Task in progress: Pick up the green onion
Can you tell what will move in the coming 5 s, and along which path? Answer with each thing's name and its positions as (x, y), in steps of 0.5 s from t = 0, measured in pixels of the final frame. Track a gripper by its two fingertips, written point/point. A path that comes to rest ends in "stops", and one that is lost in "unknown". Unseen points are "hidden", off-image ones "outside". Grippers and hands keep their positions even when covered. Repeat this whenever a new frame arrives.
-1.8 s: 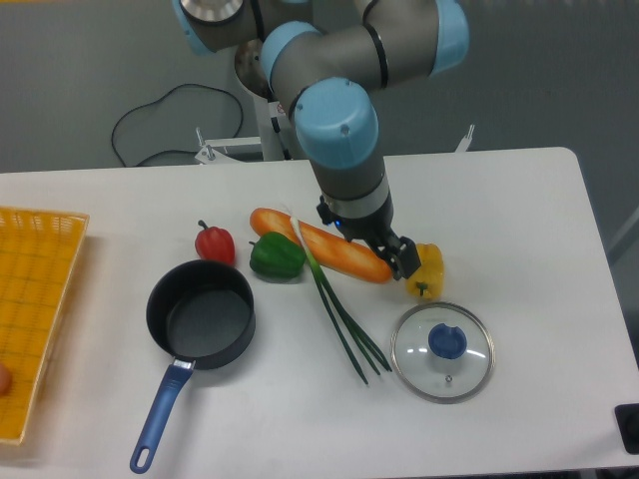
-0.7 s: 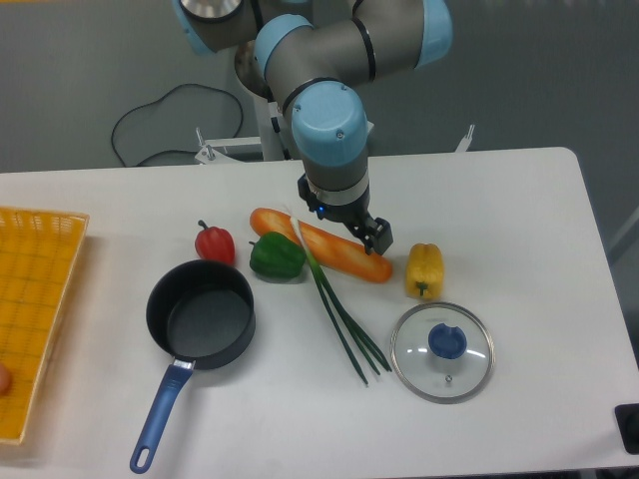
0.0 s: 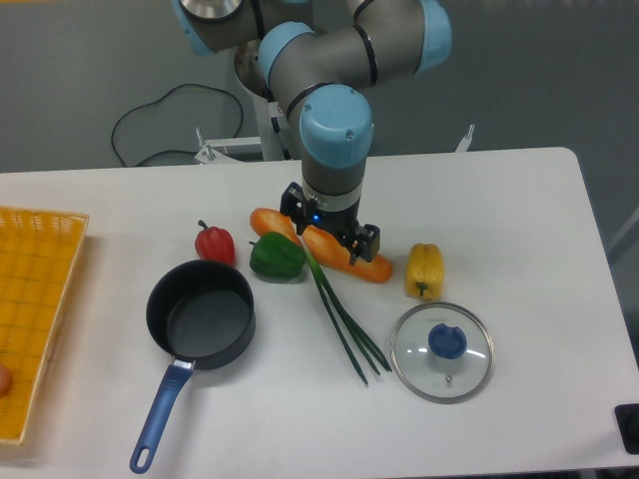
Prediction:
gripper: (352, 261)/(303, 235) (346, 258)/(296, 236) (347, 258)/(294, 246) (352, 262)/(299, 255) (358, 280)/(305, 275) (353, 269)/(302, 265) (343, 246)/(294, 240) (320, 239)/(272, 230) (315, 246)/(269, 231) (316, 248)/(272, 229) (352, 254)/(303, 240)

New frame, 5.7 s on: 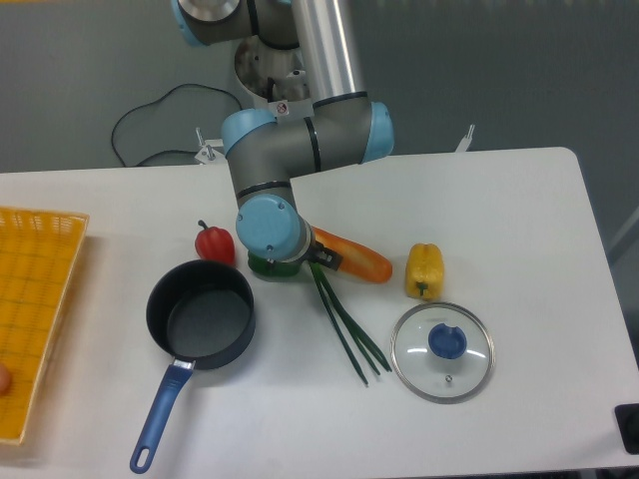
green onion: (333, 301) (333, 301) (333, 301) (333, 301) (333, 301) (333, 301) (315, 303) (281, 302) (285, 306) (313, 312) (294, 288)
green bell pepper: (275, 255) (275, 255) (277, 256) (277, 256) (277, 256) (277, 256) (273, 256) (259, 252) stops
gripper: (326, 260)/(281, 241) (326, 262)/(285, 237) (336, 258)/(295, 232) (329, 249)/(289, 224) (325, 250)/(284, 227) (320, 249)/(286, 230) (313, 246)/(294, 236) (307, 244)/(301, 241) (312, 247)/(307, 245) (344, 245)/(340, 243) (338, 217)/(333, 215)

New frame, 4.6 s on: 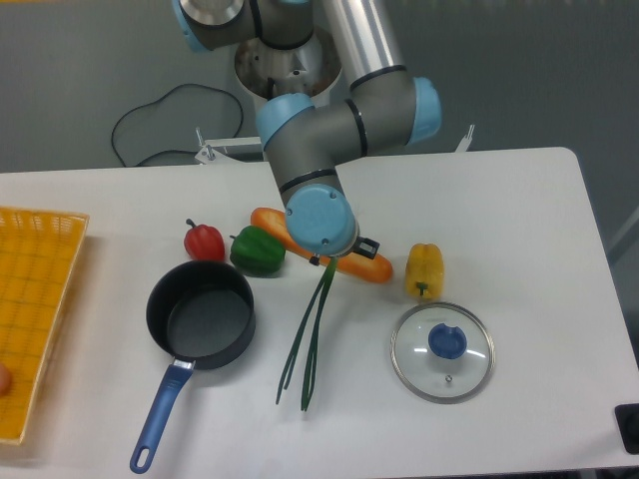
green onion: (316, 312) (291, 285) (269, 267) (251, 256) (234, 247) (227, 255) (219, 263) (215, 270) (219, 275) (225, 278) (228, 279)
gripper: (347, 244)/(342, 242) (334, 212)/(329, 210) (299, 184)/(294, 181) (284, 178)/(279, 175) (274, 177)/(269, 174) (271, 182)/(266, 179) (260, 196)/(255, 192) (256, 203)/(250, 199) (256, 211)/(248, 206) (265, 216)/(242, 201) (280, 224)/(233, 198)

